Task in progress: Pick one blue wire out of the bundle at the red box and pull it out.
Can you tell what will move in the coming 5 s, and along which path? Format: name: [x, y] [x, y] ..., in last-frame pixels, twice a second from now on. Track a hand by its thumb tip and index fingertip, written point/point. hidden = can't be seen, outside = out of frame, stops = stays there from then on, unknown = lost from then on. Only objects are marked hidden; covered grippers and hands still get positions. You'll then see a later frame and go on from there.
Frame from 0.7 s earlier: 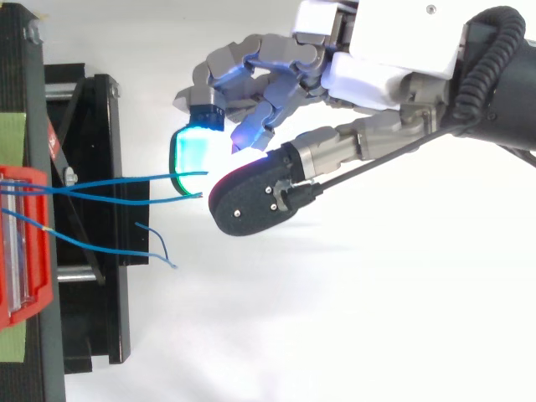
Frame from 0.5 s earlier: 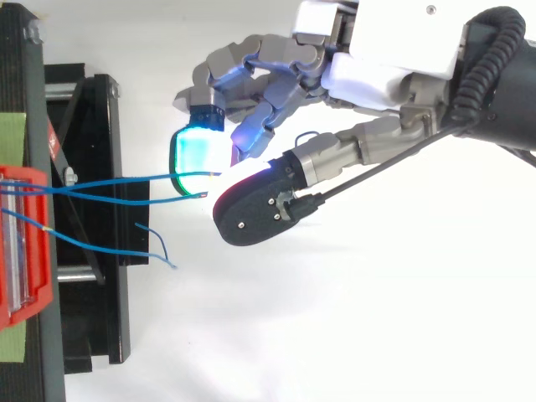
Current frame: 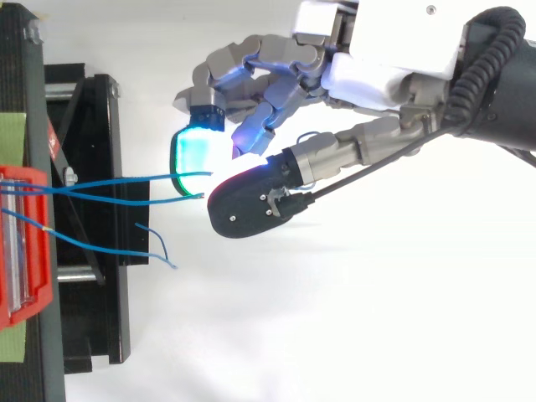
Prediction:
long blue wire: [163, 176] [164, 177] [165, 177] [173, 181] [183, 186] [193, 190] [186, 202] [184, 209] stops
long blue wire: [155, 201] [155, 202] [155, 203] [157, 220] [159, 243] [161, 265] [95, 239] [120, 235] [113, 237] [113, 234] [112, 232]
blue wire with yellow mark: [96, 248] [96, 248] [96, 248] [94, 253] [90, 259] [87, 265] [79, 261] [93, 261] [90, 265] stops
five-fingered robot hand: [214, 204]/[201, 186] [213, 202]/[202, 187] [211, 201]/[203, 188] [233, 201]/[222, 188] [261, 202]/[245, 188] [288, 203]/[268, 188] [277, 224]/[249, 200] [274, 232]/[246, 207] stops

